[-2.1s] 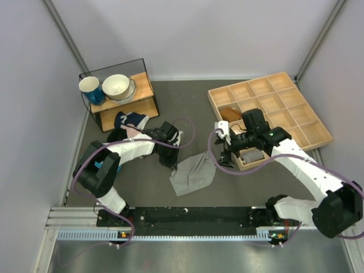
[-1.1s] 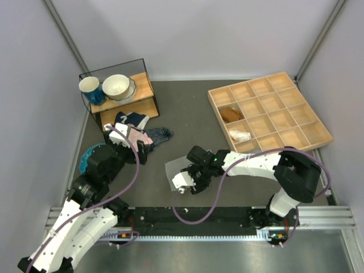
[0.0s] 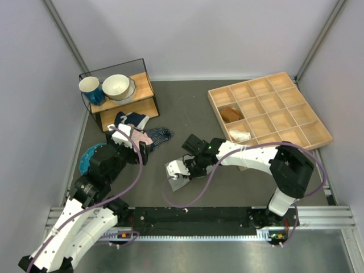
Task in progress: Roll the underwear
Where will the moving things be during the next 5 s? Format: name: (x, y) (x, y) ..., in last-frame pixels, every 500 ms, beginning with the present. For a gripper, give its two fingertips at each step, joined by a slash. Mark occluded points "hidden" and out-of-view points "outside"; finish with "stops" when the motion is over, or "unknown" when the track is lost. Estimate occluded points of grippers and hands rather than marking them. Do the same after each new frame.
robot's left gripper: (129, 139)/(149, 145) (129, 139)/(149, 145) (129, 139)/(149, 145) (128, 138)/(149, 144) (116, 138)/(138, 141) (107, 139)/(130, 140) (108, 139)/(130, 140) (115, 138)/(137, 141) (138, 139)/(157, 147) (176, 146)/(187, 153) (186, 151)/(193, 157)
robot's right gripper: (192, 177)/(192, 177) (187, 166)/(187, 166) (186, 161)/(186, 161) (186, 159)/(185, 154) (181, 161)/(181, 156) (175, 165)/(174, 159) (175, 163)/(175, 157) (176, 160)/(176, 150) (199, 159)/(200, 145) (220, 149)/(226, 129) (219, 150)/(225, 130)

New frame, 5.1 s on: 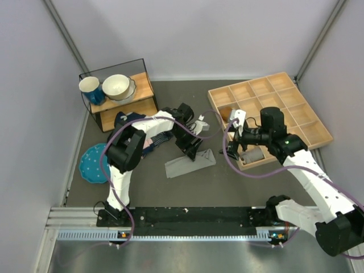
grey underwear: (191, 163) (191, 163) (191, 162) (189, 152) (188, 145) stops
robot's left gripper: (188, 154)/(194, 160) (193, 158)/(194, 160) (192, 155)/(192, 155) (190, 142)/(190, 142) (184, 137)/(187, 136) (173, 129)/(182, 129) (129, 134)/(147, 136) (121, 134)/(140, 136) stops
robot's right gripper: (219, 150)/(225, 130) (219, 151)/(224, 131) (219, 151)/(224, 132) (218, 152)/(224, 132) (218, 158)/(221, 138) (212, 167)/(212, 147) (183, 172)/(183, 156) (181, 171)/(182, 158) (180, 169)/(182, 160) stops

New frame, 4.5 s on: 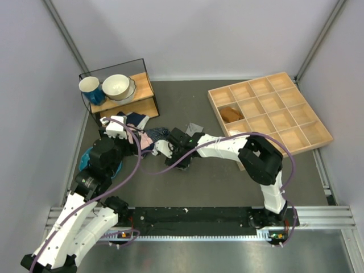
grey underwear: (188, 147) (188, 146) (189, 143) (188, 148) (198, 168) stops
robot's left gripper: (120, 134)/(140, 136) (120, 134)/(139, 136) (120, 134)/(140, 136) (119, 135)/(139, 137) (116, 135)/(136, 137) (142, 144)/(154, 155) (187, 172)/(190, 189) (197, 172)/(200, 188) (200, 176)/(201, 187) (202, 183)/(202, 183) (201, 187)/(201, 187)
robot's right gripper: (180, 168)/(182, 159) (181, 167)/(182, 158) (183, 161)/(183, 157) (183, 162)/(183, 161) (201, 189)/(201, 189) (206, 186)/(206, 186) (205, 182)/(205, 182) (205, 182)/(205, 181) (205, 182)/(205, 182) (205, 182)/(205, 182) (207, 174)/(206, 173)

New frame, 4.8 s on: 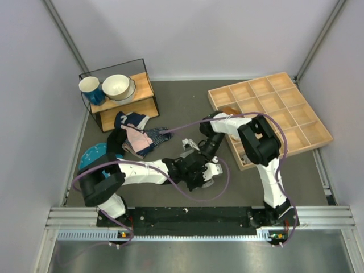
robot's left gripper: (201, 186)/(201, 186) (203, 186)/(203, 186) (198, 186)/(198, 186) (199, 186)/(199, 186) (199, 186)/(199, 186) (196, 184)/(198, 185) (178, 166)/(183, 170) (181, 168)/(185, 177) (200, 174)/(203, 186) (201, 173)/(202, 184) (202, 180)/(202, 180)
robot's right gripper: (206, 178)/(206, 176) (207, 165)/(207, 163) (217, 157)/(217, 151) (223, 180)/(218, 166) (212, 192)/(204, 181) (209, 189)/(204, 181) (207, 185)/(206, 182) (210, 177)/(209, 176) (210, 177)/(209, 175) (210, 177)/(209, 175) (211, 173)/(210, 170)

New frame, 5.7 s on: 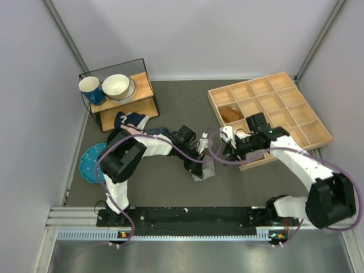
robot's left gripper: (203, 178)/(203, 178) (202, 177)/(202, 177) (198, 172)/(201, 173) (175, 157)/(186, 165) (175, 159)/(184, 171) (202, 165)/(205, 182) (204, 173)/(204, 177) (203, 175)/(203, 175) (203, 169)/(203, 169) (202, 168)/(204, 169) (189, 163)/(193, 166)
robot's right gripper: (223, 164)/(223, 154) (212, 181)/(205, 168) (209, 178)/(206, 172) (208, 177)/(207, 174) (211, 175)/(210, 173) (212, 175)/(211, 174) (212, 176)/(211, 174) (218, 161)/(217, 155) (222, 174)/(218, 162) (211, 176)/(207, 166) (208, 168)/(206, 164)

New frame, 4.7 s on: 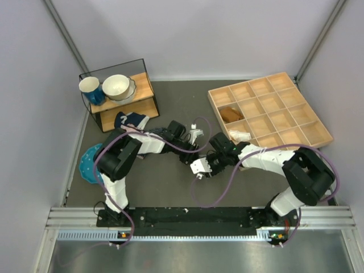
grey underwear: (205, 163) (206, 166) (209, 169) (210, 170) (210, 170) (211, 170) stops
robot's left gripper: (199, 166)/(202, 168) (183, 166)/(188, 173) (195, 171)/(198, 183) (206, 168)/(207, 181) (206, 168)/(206, 174) (206, 171)/(206, 171) stops
robot's right gripper: (209, 171)/(206, 164) (208, 169)/(207, 166) (211, 174)/(210, 172) (212, 174)/(211, 172) (212, 174)/(212, 172) (216, 164)/(215, 159) (216, 159)/(218, 150) (213, 162)/(217, 153) (214, 162)/(219, 155) (213, 164)/(217, 158) (213, 169)/(217, 165)

